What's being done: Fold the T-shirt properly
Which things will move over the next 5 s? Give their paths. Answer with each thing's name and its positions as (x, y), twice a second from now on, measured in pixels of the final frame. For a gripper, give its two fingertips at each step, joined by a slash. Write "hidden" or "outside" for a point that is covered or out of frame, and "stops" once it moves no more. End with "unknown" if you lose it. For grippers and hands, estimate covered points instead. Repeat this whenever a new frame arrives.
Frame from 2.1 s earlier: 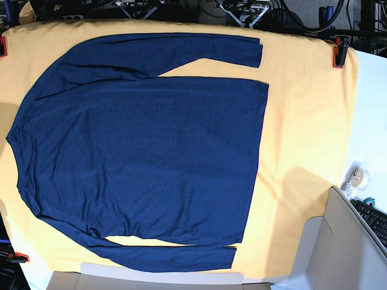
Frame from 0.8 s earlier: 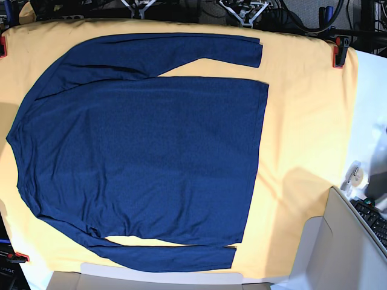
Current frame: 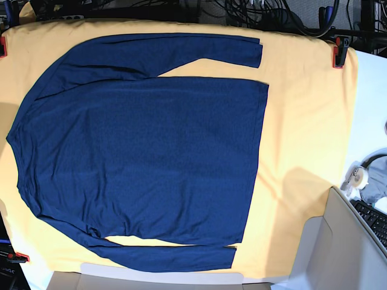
robot's left gripper: outside outside outside outside (241, 30)/(240, 29) (256, 48)/(252, 47) (255, 52)/(250, 50) (254, 52)/(250, 50) (255, 56)/(250, 54) stops
robot's right gripper: outside outside outside outside (119, 19)/(119, 19) (86, 41)/(86, 41) (58, 28)/(57, 25) (61, 38)/(61, 35) (69, 44)/(69, 40) (72, 47)/(71, 43) (72, 49)/(72, 43)

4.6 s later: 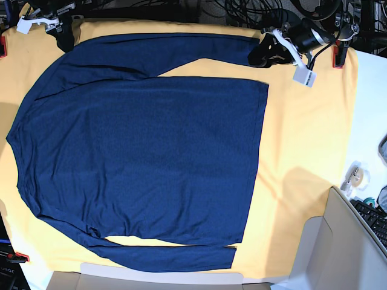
navy blue long-sleeved T-shirt: (141, 152) (141, 152) (141, 152) (141, 152) (141, 152) (141, 152) (141, 152) (141, 152) (140, 156) (138, 167) (138, 167)
robot's left gripper: (255, 56)/(251, 54) (256, 56)/(251, 54) (256, 55)/(252, 54) (269, 51)/(261, 49) (273, 46)/(266, 43) (259, 42)/(251, 39) (247, 38)/(247, 38) (245, 41)/(245, 40) (243, 66)/(242, 65) (258, 117)/(257, 116) (249, 84)/(249, 83)
robot's right gripper: (72, 49)/(71, 44) (72, 51)/(73, 45) (72, 58)/(73, 53) (82, 56)/(82, 56) (82, 56)/(82, 56) (82, 56)/(82, 56) (82, 56)/(82, 56) (79, 58)/(79, 58) (72, 81)/(72, 81) (69, 112)/(69, 112) (71, 106)/(71, 105)

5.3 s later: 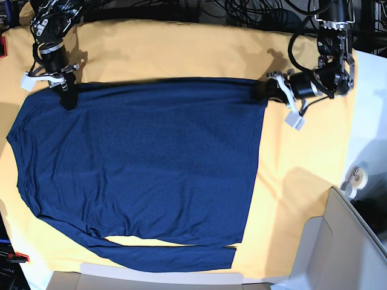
robot's left gripper: (256, 95)/(255, 95) (263, 105)/(262, 105) (266, 103)/(260, 100) (266, 103)/(261, 99) (266, 99)/(261, 95) (266, 95)/(260, 92) (266, 96)/(260, 92) (266, 96)/(260, 92) (266, 96)/(260, 92) (277, 103)/(271, 100) (275, 92)/(268, 89)
robot's right gripper: (77, 103)/(77, 103) (81, 104)/(81, 104) (81, 109)/(80, 103) (76, 118)/(73, 111) (58, 100)/(59, 90) (34, 89)/(36, 75) (31, 97)/(38, 79) (29, 110)/(37, 93) (43, 127)/(48, 108) (45, 122)/(49, 109) (48, 116)/(49, 113)

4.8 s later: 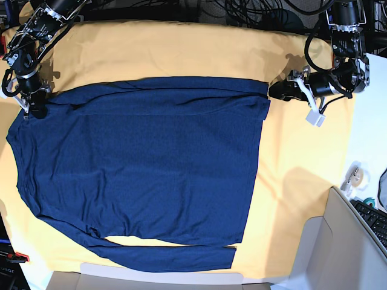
navy blue long-sleeved T-shirt: (138, 167) (138, 167) (138, 167) (138, 167) (138, 167) (138, 170) (138, 184) (139, 191) (141, 189) stops
robot's left gripper: (277, 92)/(271, 90) (269, 91)/(263, 88) (260, 96)/(254, 93) (254, 91)/(253, 91) (253, 92)/(253, 91) (250, 121)/(249, 120) (255, 158)/(255, 158) (262, 155)/(261, 155) (260, 140)/(260, 140) (260, 140)/(260, 140) (263, 135)/(257, 134)
robot's right gripper: (48, 116)/(49, 113) (49, 115)/(49, 112) (49, 115)/(49, 112) (49, 112)/(50, 111) (50, 108)/(50, 107) (50, 118)/(51, 117) (43, 152)/(43, 151) (49, 150)/(49, 149) (41, 151)/(42, 150) (44, 157)/(47, 151) (42, 162)/(48, 147)

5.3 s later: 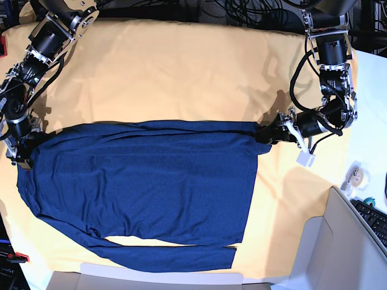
navy blue long-sleeved T-shirt: (141, 188) (141, 188) (141, 188) (141, 188) (141, 188) (141, 188) (141, 188) (142, 185) (147, 168) (153, 151) (157, 134)
robot's left gripper: (264, 137)/(258, 135) (262, 133)/(256, 132) (262, 129)/(256, 128) (262, 130)/(256, 128) (262, 130)/(257, 128) (263, 129)/(256, 130) (257, 139)/(250, 142) (252, 143)/(251, 143) (266, 126)/(265, 126) (284, 101)/(284, 101) (300, 79)/(299, 78)
robot's right gripper: (33, 170)/(37, 154) (33, 165)/(32, 149) (23, 136)/(28, 121) (26, 145)/(31, 129) (18, 144)/(23, 128) (22, 134)/(22, 133) (22, 134)/(22, 133) (24, 133)/(24, 132) (24, 122)/(24, 121) (15, 95)/(15, 95) (19, 72)/(19, 71)

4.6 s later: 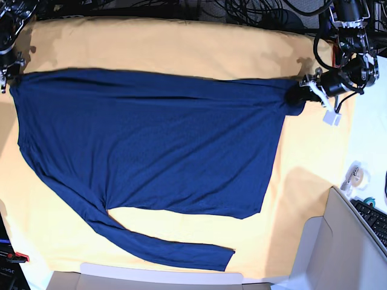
navy blue long-sleeved T-shirt: (154, 148) (158, 130) (161, 121) (162, 117) stops
robot's left gripper: (289, 97)/(289, 97) (301, 75)/(300, 75) (306, 62)/(305, 62) stops
robot's right gripper: (19, 86)/(19, 85) (19, 71)/(19, 70) (23, 54)/(23, 53) (29, 52)/(29, 51) (33, 53)/(33, 51) (34, 52)/(35, 49) (36, 48)/(37, 45) (42, 46)/(43, 44) (44, 52)/(45, 49) (45, 49)/(46, 46) (45, 46)/(48, 38)

